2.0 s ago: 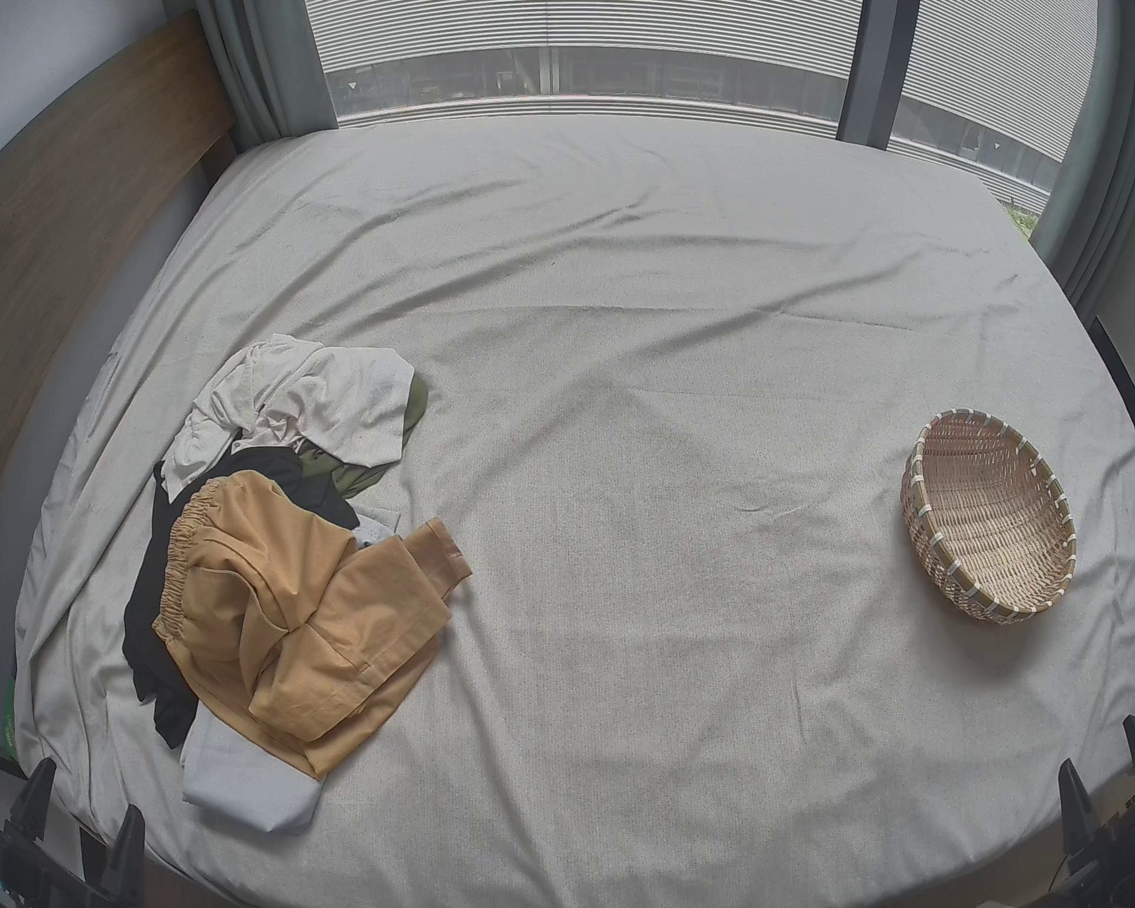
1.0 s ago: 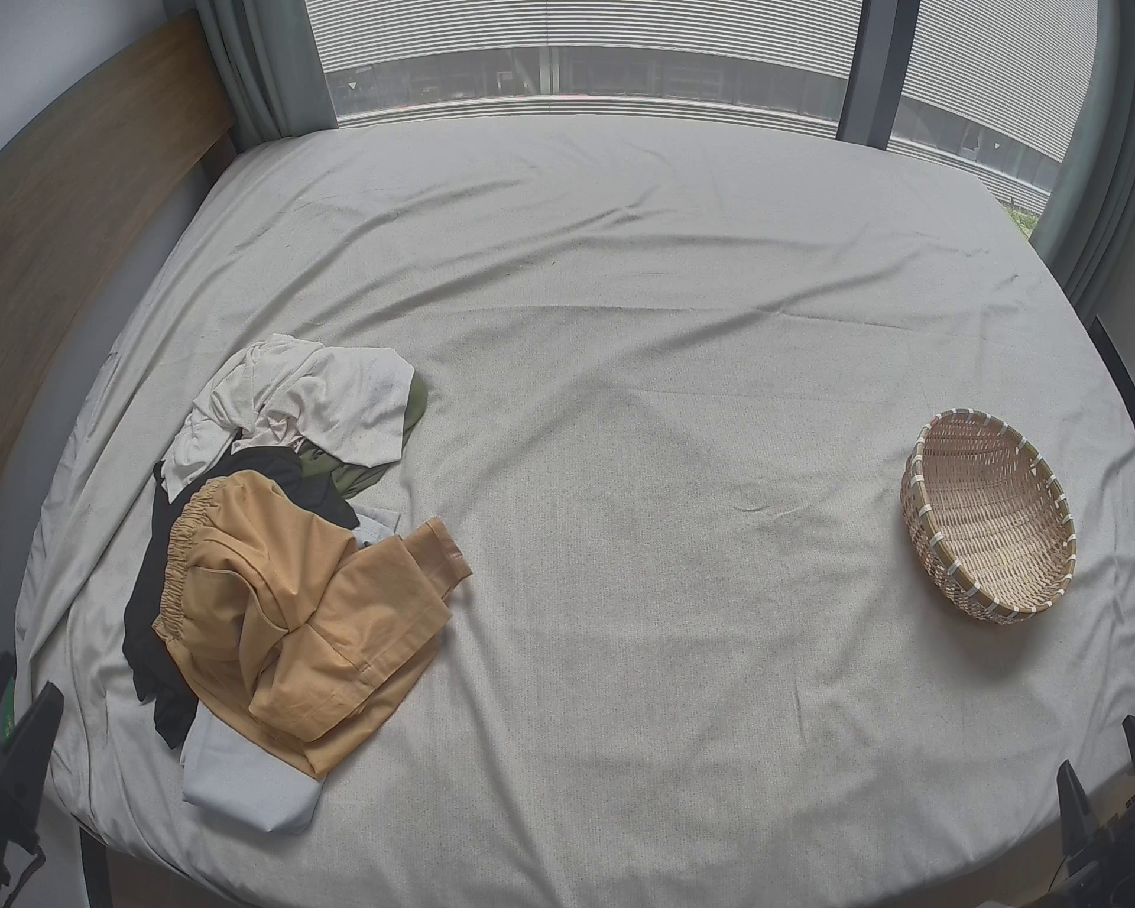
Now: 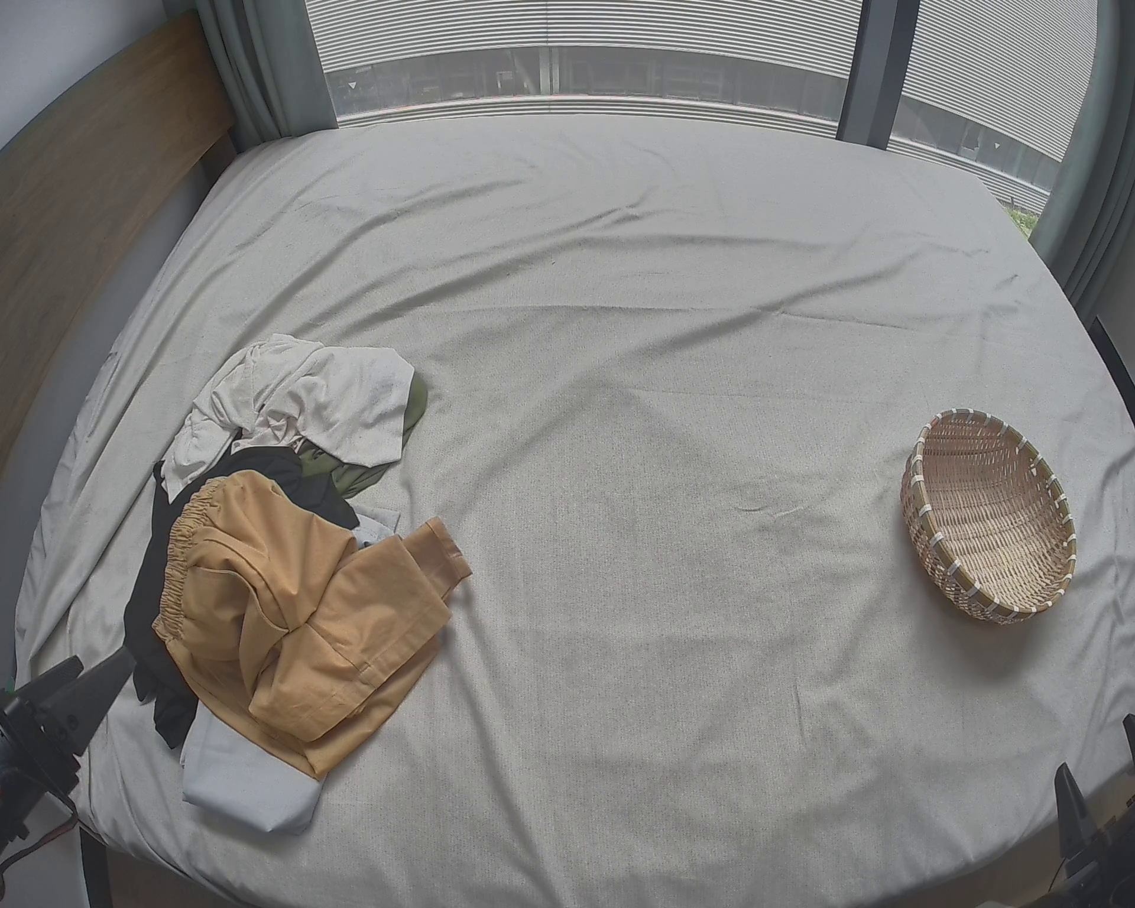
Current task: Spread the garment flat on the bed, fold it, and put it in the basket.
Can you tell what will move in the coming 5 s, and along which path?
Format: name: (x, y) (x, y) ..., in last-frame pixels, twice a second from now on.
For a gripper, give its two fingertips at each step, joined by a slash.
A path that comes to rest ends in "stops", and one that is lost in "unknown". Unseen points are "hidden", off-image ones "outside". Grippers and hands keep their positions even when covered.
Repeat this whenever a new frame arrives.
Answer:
robot's left gripper: (77, 653)/(123, 647) (89, 665)/(139, 660) (111, 626)/(164, 612) (174, 675)/(234, 658) (213, 727)/(278, 711) (228, 736)/(294, 720) (240, 753)/(305, 738) (262, 763)/(329, 747) (276, 762)/(344, 745) (283, 762)/(350, 745) (292, 740)/(355, 717)
robot's right gripper: (1068, 760)/(1130, 714) (1067, 760)/(1129, 713) (1066, 761)/(1128, 713) (1065, 762)/(1128, 714) (1066, 762)/(1128, 714) outside (1065, 406)/(1102, 408) (950, 385)/(1001, 402) (937, 375)/(989, 395) stops

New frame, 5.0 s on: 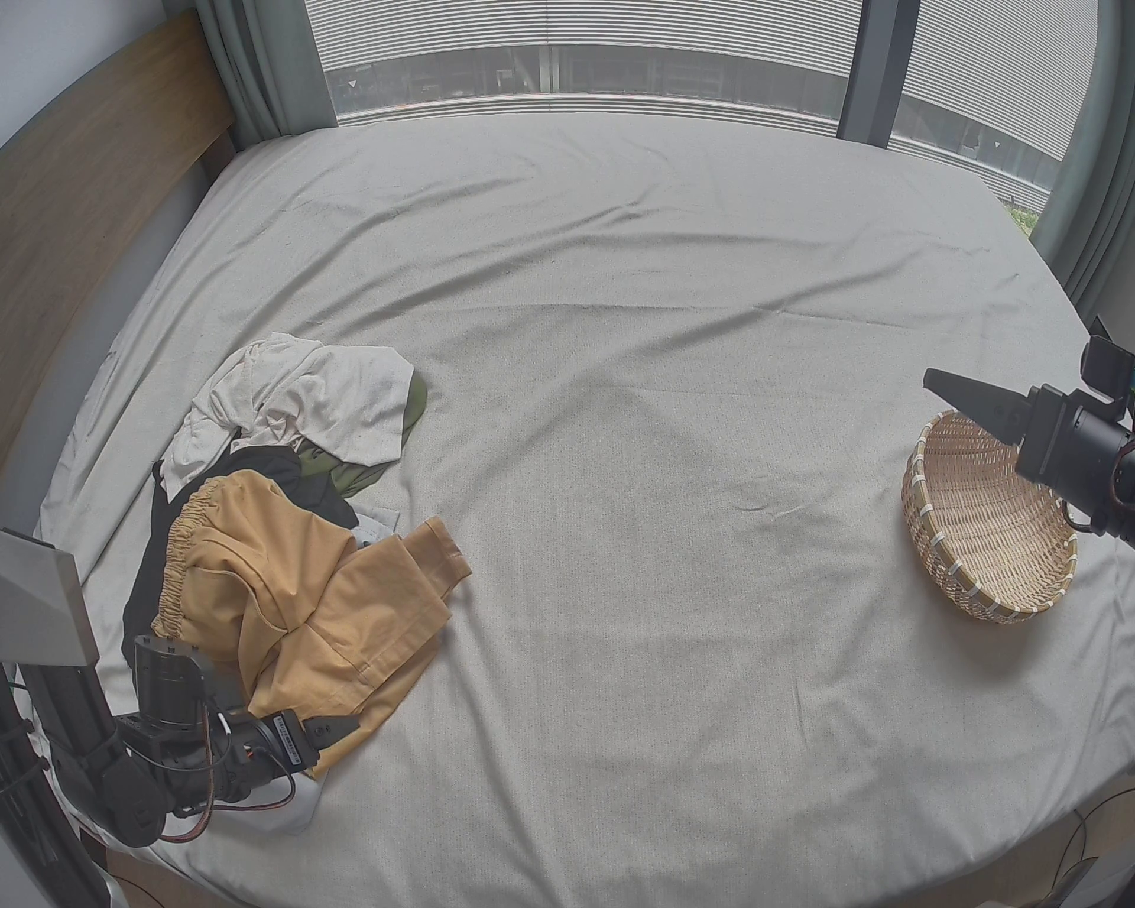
tan drawstring shorts: (298, 619) (300, 616) (321, 626) (349, 638) (376, 647) (431, 673) (486, 696) (539, 715) (547, 718) stops
robot's left gripper: (292, 740)/(355, 717) (321, 724)/(338, 717) (378, 726)/(382, 725) (439, 728)/(444, 727) (484, 706)/(489, 705) (556, 730)/(561, 729) (612, 744)/(618, 744) (676, 762)/(681, 763) (644, 761)/(709, 768) (625, 769)/(721, 786) (615, 745)/(720, 767)
robot's right gripper: (932, 368)/(984, 390) (930, 382)/(982, 403) (931, 391)/(982, 410) (915, 406)/(967, 420) (875, 465)/(925, 464) (869, 500)/(920, 494) (870, 516)/(920, 506) (869, 539)/(919, 525) (868, 543)/(918, 529) stops

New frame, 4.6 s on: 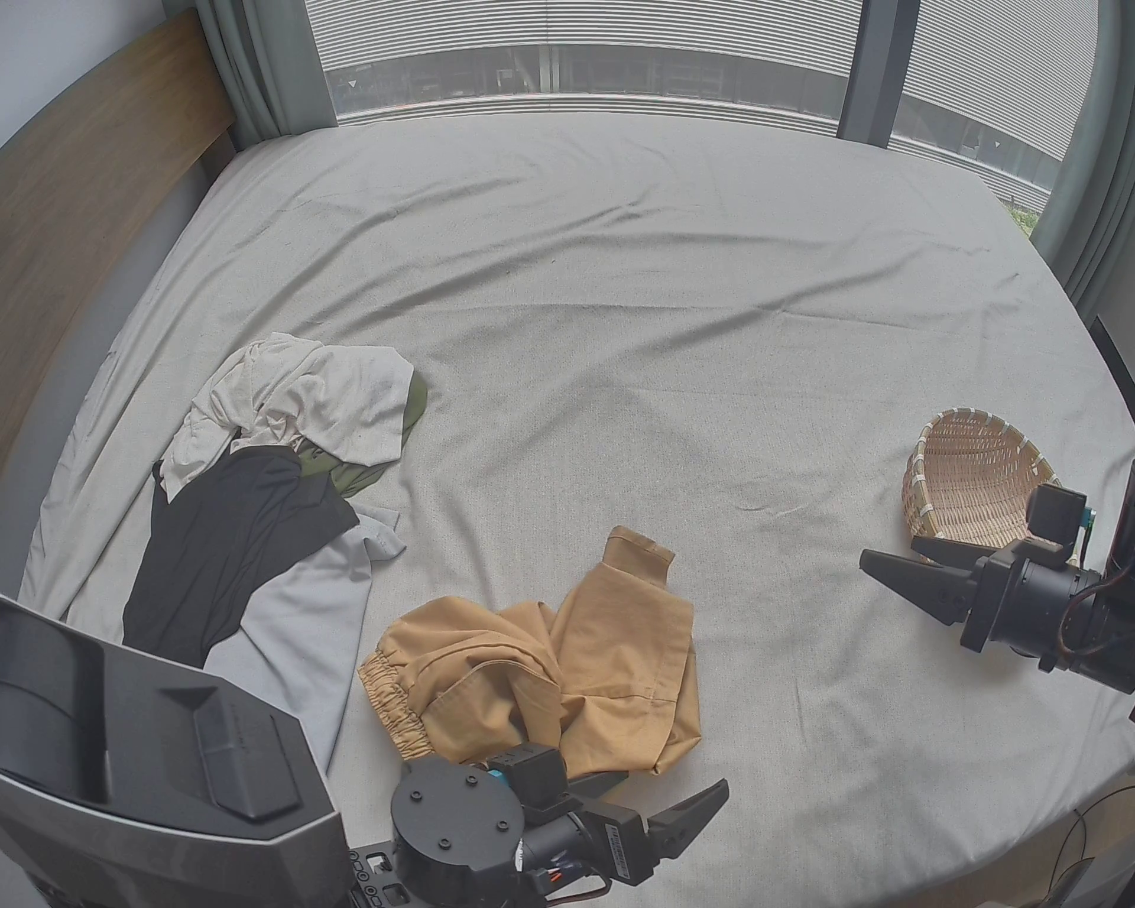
robot's left gripper: (628, 768)/(725, 786) (604, 742)/(710, 766) (513, 731)/(614, 753) (406, 710)/(491, 709) (365, 740)/(444, 724) (393, 756)/(472, 740) (431, 714)/(504, 686) (431, 687)/(500, 655) (457, 668)/(462, 666) (457, 609)/(461, 607) (430, 575)/(432, 575)
robot's right gripper: (869, 549)/(918, 535) (871, 555)/(920, 538) (870, 565)/(919, 547) (868, 575)/(918, 556) (861, 571)/(912, 553) (850, 580)/(903, 561) (853, 587)/(906, 569) (853, 589)/(905, 570) (852, 590)/(905, 571) (855, 580)/(906, 563) (863, 553)/(906, 534)

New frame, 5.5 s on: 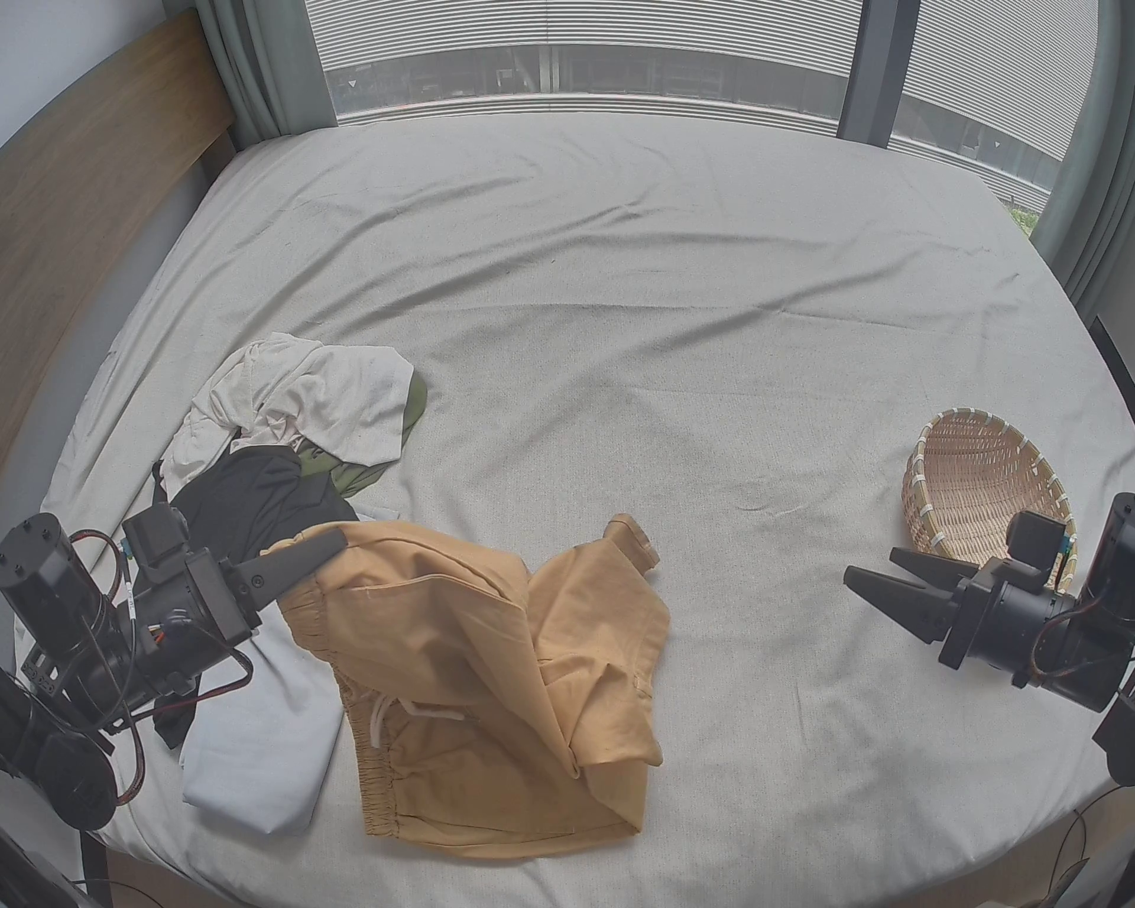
robot's left gripper: (337, 539)/(338, 538) (359, 562)/(360, 561) (364, 570)/(365, 569) (373, 577)/(374, 576) (374, 579)/(376, 579) (374, 580)/(376, 580) (375, 583)/(377, 583) (374, 580)/(376, 579) stops
robot's right gripper: (849, 569)/(894, 550) (790, 604)/(838, 583) (713, 655)/(766, 635) (661, 618)/(717, 603) (620, 646)/(676, 635) (605, 680)/(662, 670) (586, 689)/(641, 687) (609, 682)/(612, 682) (649, 646)/(652, 647) (658, 621)/(661, 621) (646, 616)/(648, 616)

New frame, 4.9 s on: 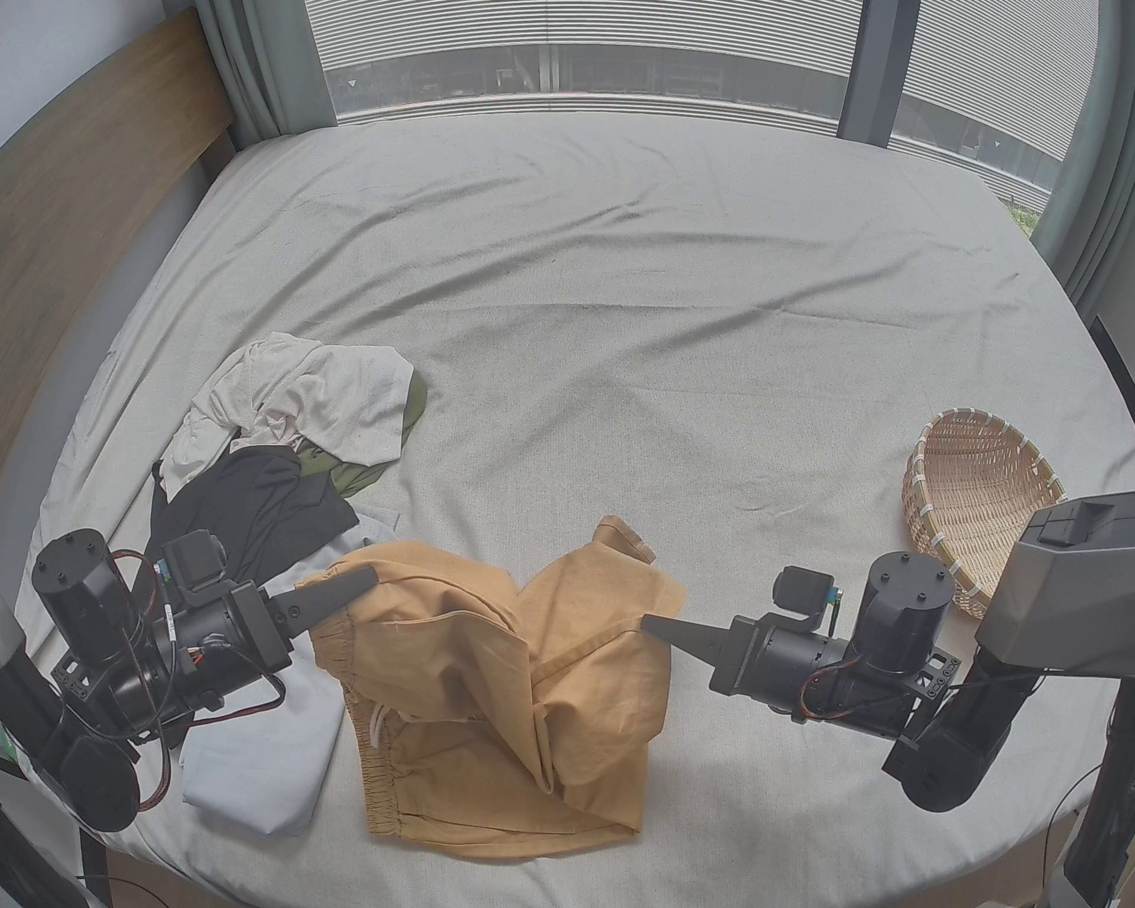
tan drawstring shorts: (504, 686) (502, 688) (500, 689) (498, 689) (498, 685) (533, 669) (567, 655) (592, 643) (609, 632) (620, 600) (624, 581)
robot's left gripper: (370, 575)/(371, 574) (371, 575)/(372, 574) (369, 574)/(371, 573) (370, 573)/(371, 573) (369, 555)/(371, 554) (379, 524)/(380, 524) (397, 524)/(399, 524) (397, 519)/(399, 519) (398, 508)/(399, 508) (384, 461)/(385, 461) (371, 439)/(372, 439)
robot's right gripper: (646, 615)/(649, 615) (614, 608)/(660, 616) (577, 606)/(627, 613) (561, 606)/(610, 611) (603, 599)/(605, 599) (700, 528)/(701, 529) (802, 490)/(803, 491) (834, 480)/(834, 481) (892, 441)/(892, 442) (944, 407)/(944, 408) (964, 394)/(963, 396)

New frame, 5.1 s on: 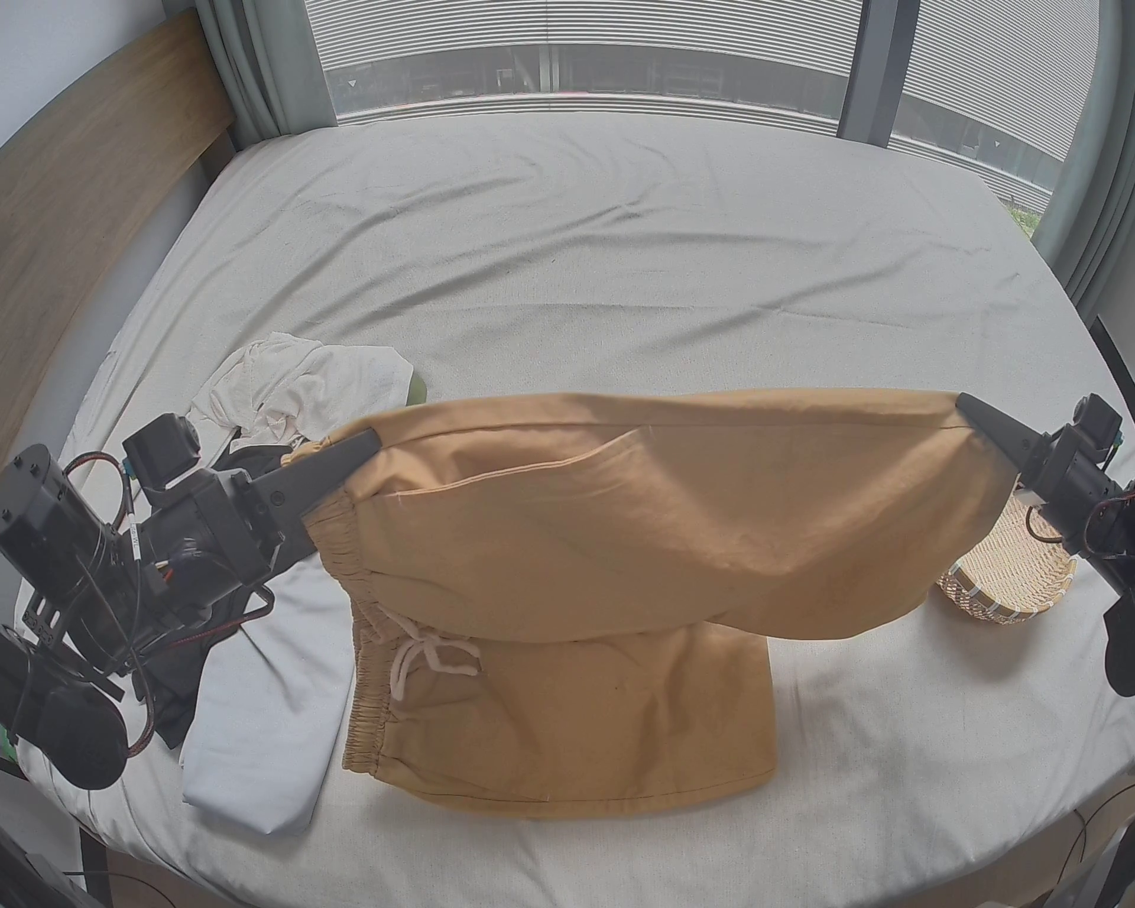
tan drawstring shorts: (624, 578) (626, 568) (627, 563) (626, 564) (622, 557) (617, 547) (610, 535) (605, 533) (598, 539) (585, 549) (584, 558)
robot's left gripper: (367, 434)/(368, 434) (360, 421)/(361, 421) (341, 412)/(342, 411) (349, 444)/(350, 444) (356, 417)/(357, 416) (371, 377)/(373, 376) (386, 350)/(388, 349) (397, 348)/(399, 347) (405, 340)/(407, 339) (385, 344)/(413, 320) (383, 389)/(421, 352)
robot's right gripper: (967, 392)/(967, 393) (989, 371)/(988, 373) (999, 364)/(998, 366) (1000, 367)/(999, 368) (978, 366)/(977, 367) (939, 353)/(939, 355) (903, 329)/(902, 330) (884, 339)/(884, 340) (868, 329)/(868, 330) (855, 307)/(860, 328) (864, 322)/(868, 343)

